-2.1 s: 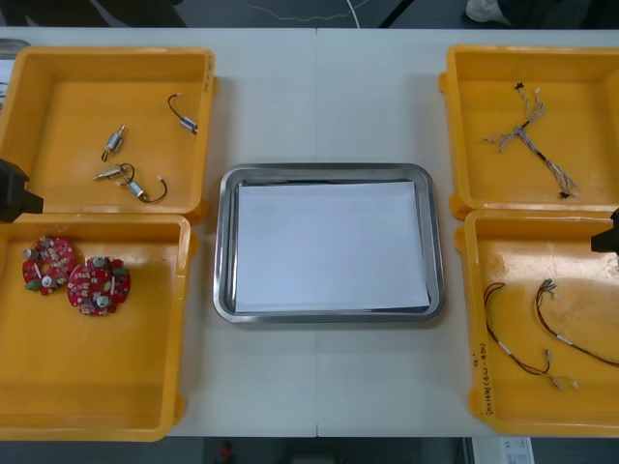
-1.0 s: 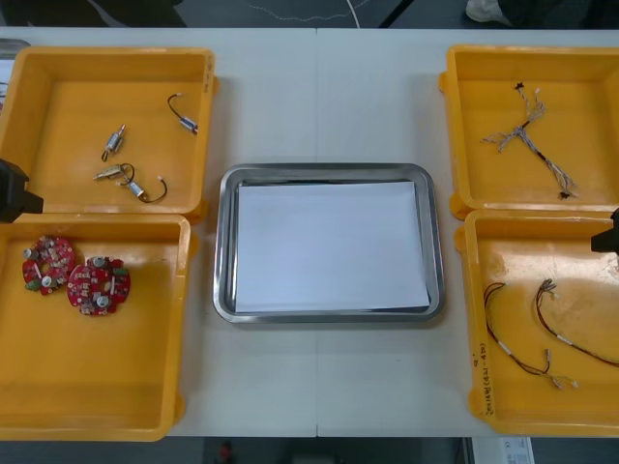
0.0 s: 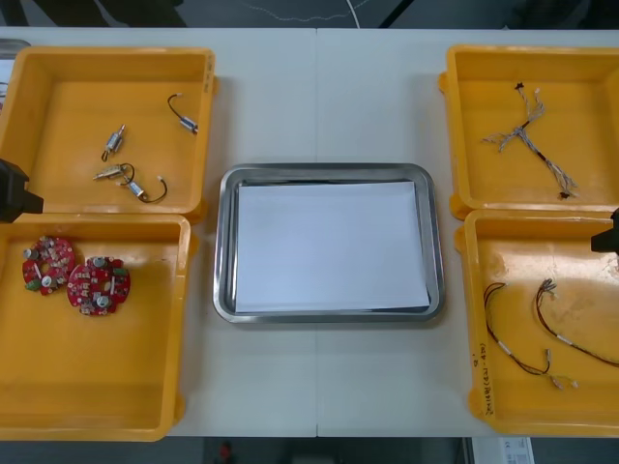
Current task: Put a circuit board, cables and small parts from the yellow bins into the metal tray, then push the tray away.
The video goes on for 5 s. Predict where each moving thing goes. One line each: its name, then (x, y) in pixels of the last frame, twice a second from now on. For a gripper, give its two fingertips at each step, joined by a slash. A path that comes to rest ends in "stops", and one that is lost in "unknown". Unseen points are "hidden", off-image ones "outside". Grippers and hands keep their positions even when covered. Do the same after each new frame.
left gripper: (44, 206)/(29, 179) (44, 206)/(29, 179) (44, 206)/(29, 179) (46, 210)/(32, 183) (61, 229)/(48, 201) (73, 243)/(60, 216) (64, 268)/(53, 242) (58, 279)/(46, 255) (60, 279)/(44, 258) (68, 282)/(50, 262) (68, 286)/(48, 266)
right gripper: (591, 245)/(611, 216) (591, 245)/(611, 216) (591, 245)/(611, 216) (591, 244)/(611, 215) (595, 246)/(613, 219) (606, 262)/(617, 239) outside outside (596, 346)/(615, 326) (582, 358)/(605, 335) (571, 360)/(595, 334)

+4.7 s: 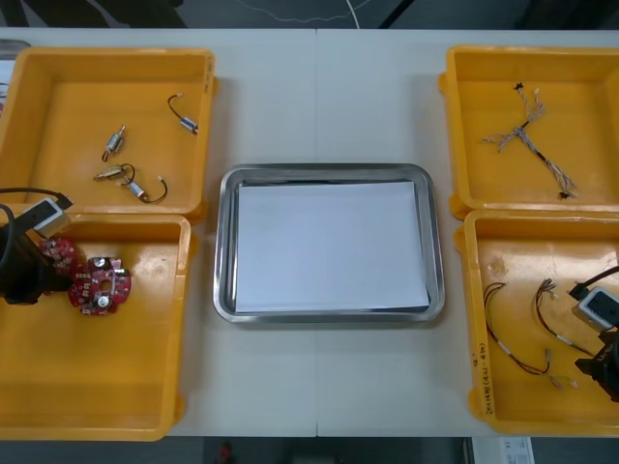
round red circuit board: (51, 266) (47, 267) (44, 269) (43, 269) (43, 267) (43, 266) (31, 260) (22, 254) (33, 252) (66, 246) (133, 236)
red and black cable: (570, 336) (570, 336) (570, 336) (572, 336) (581, 331) (590, 327) (605, 292) (616, 255) (613, 234) (600, 237) (592, 244)
left gripper: (72, 285)/(52, 265) (66, 286)/(46, 266) (61, 287)/(40, 269) (58, 288)/(39, 273) (54, 289)/(38, 274) (50, 290)/(37, 275) (38, 284)/(27, 271) (28, 278)/(18, 266) (35, 279)/(25, 266) (66, 274)/(56, 260) (140, 263)/(129, 249)
right gripper: (575, 363)/(600, 337) (567, 358)/(591, 333) (560, 355)/(583, 329) (559, 356)/(581, 331) (574, 347)/(588, 331) (589, 338)/(595, 331) outside outside (615, 235)/(617, 230) (600, 244)/(604, 236) (589, 250)/(594, 241)

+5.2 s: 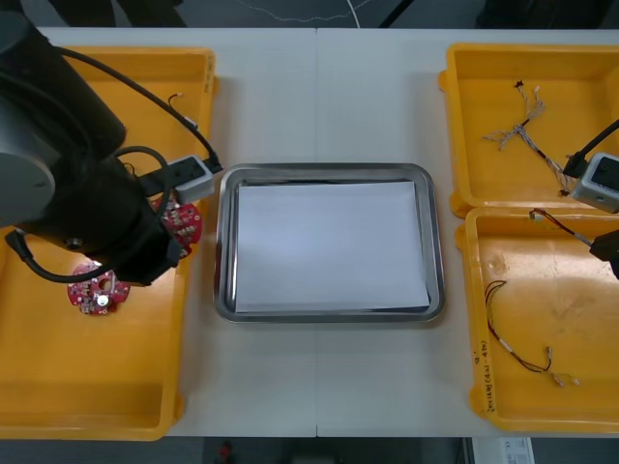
round red circuit board: (165, 232) (232, 244) (263, 262) hidden hidden hidden hidden (266, 272) stops
red and black cable: (592, 244) (592, 244) (592, 244) (592, 244) (592, 244) (592, 244) hidden hidden hidden hidden (359, 272)
left gripper: (177, 258)/(165, 245) (238, 267)/(228, 255) (268, 282)/(257, 270) (272, 290)/(259, 276) (274, 291)/(257, 273) (277, 293)/(255, 271) (231, 243)/(211, 223) (185, 194)/(167, 175) (150, 169)/(129, 150) (132, 160)/(112, 140) (127, 151)/(108, 133)
right gripper: (589, 250)/(594, 241) (589, 250)/(594, 241) (589, 250)/(594, 241) (589, 250)/(594, 241) (589, 250)/(594, 241) (589, 250)/(594, 241) (533, 265)/(536, 256) (477, 279)/(479, 271) (418, 280)/(419, 272) (381, 282)/(381, 275) (366, 284)/(366, 277)

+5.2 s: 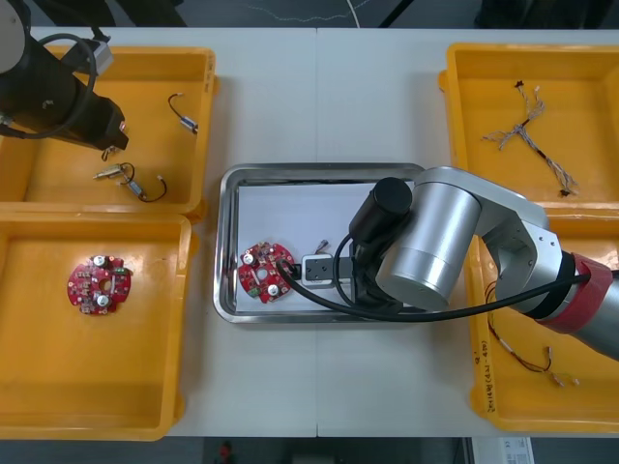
left gripper: (126, 147)/(106, 130) (120, 125)/(102, 108) (127, 132)/(107, 117) (132, 139)/(111, 125) (129, 154)/(108, 137) (122, 150)/(111, 140) (130, 146)/(121, 137) (142, 140)/(133, 131) (162, 139)/(153, 130) (232, 171)/(222, 162) (246, 194)/(237, 185)
right gripper: (363, 283)/(363, 276) (363, 292)/(363, 266) (372, 275)/(373, 247) (399, 215)/(407, 187) (480, 135)/(499, 112) (568, 128)/(585, 103) (585, 134)/(600, 109) (584, 144)/(599, 118) (561, 144)/(576, 119) (550, 150)/(566, 127) (543, 155)/(559, 133)

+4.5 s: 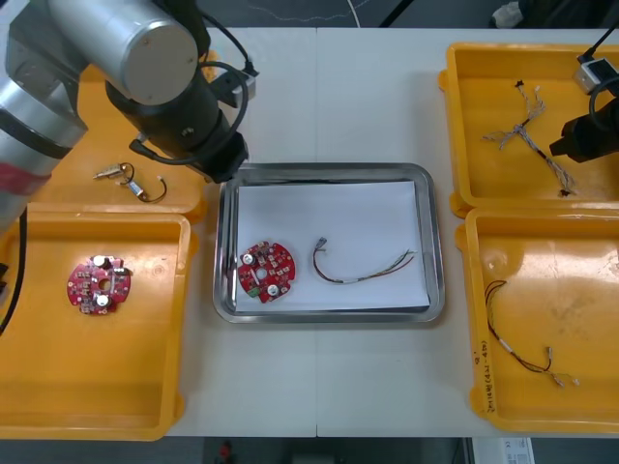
grey wire harness: (545, 160) (545, 160) (545, 160) (546, 159) (551, 155) (564, 146) (562, 124) (560, 103) (500, 122) (402, 168) (366, 199)
left gripper: (232, 171)/(222, 162) (246, 194)/(237, 185) (259, 218)/(251, 208) (261, 224)/(252, 213) (265, 219)/(249, 202) (251, 189)/(234, 171) (203, 173)/(186, 154) (156, 157)/(137, 137) (126, 153)/(107, 133) (106, 157)/(90, 136) (101, 167)/(91, 145)
right gripper: (550, 150)/(566, 127) (543, 155)/(559, 133) (535, 160)/(551, 139) (540, 163)/(551, 146) (550, 155)/(553, 149) (561, 141)/(565, 135) (559, 121)/(564, 116) (557, 102)/(562, 96) (499, 122)/(503, 116) (404, 170)/(406, 163) (369, 200)/(370, 193)

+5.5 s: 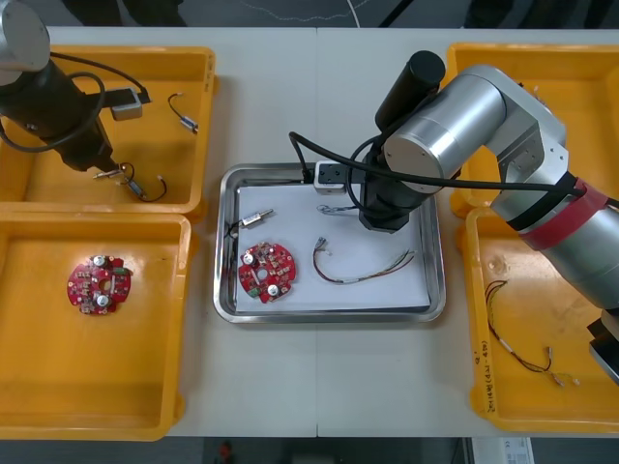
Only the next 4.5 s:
small silver solenoid with wire: (114, 172) (114, 172) (114, 172) (114, 172) (116, 171) (116, 168) (114, 150) (121, 131) (170, 134) hidden
left gripper: (114, 172)/(104, 150) (116, 174)/(107, 153) (117, 179)/(109, 157) (118, 186)/(111, 162) (115, 179)/(112, 167) (114, 175)/(111, 164) (112, 158)/(109, 147) (119, 140)/(116, 128) (167, 144)/(164, 132) (236, 177)/(230, 167)
right gripper: (367, 211)/(368, 204) (369, 216)/(371, 198) (377, 219)/(381, 195) (391, 220)/(396, 194) (450, 200)/(464, 177) (533, 213)/(554, 189) (582, 249)/(599, 225) (591, 264)/(605, 240) (589, 272)/(603, 248) (590, 272)/(603, 248)

